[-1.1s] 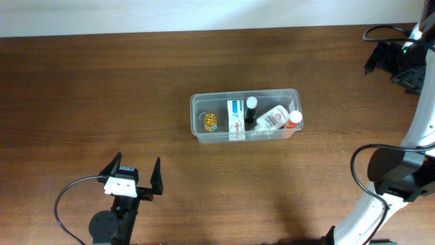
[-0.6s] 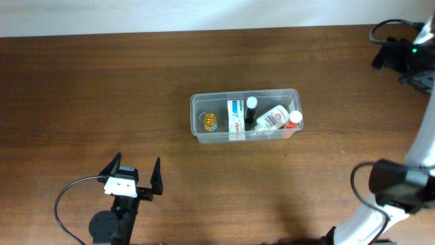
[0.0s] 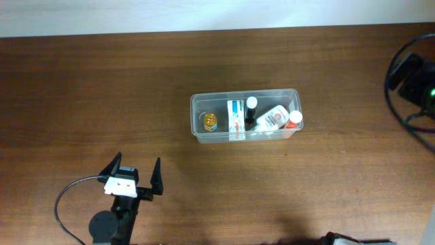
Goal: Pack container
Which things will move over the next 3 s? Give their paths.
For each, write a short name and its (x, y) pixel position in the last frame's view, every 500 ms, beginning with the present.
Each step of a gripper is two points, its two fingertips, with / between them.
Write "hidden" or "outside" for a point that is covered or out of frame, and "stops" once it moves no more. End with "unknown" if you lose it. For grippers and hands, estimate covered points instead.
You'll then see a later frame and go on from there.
robot's right gripper: (392, 67)/(434, 88) (331, 118)/(370, 124) (310, 142)/(343, 142) (304, 147)/(338, 143) (300, 152)/(333, 147) stops

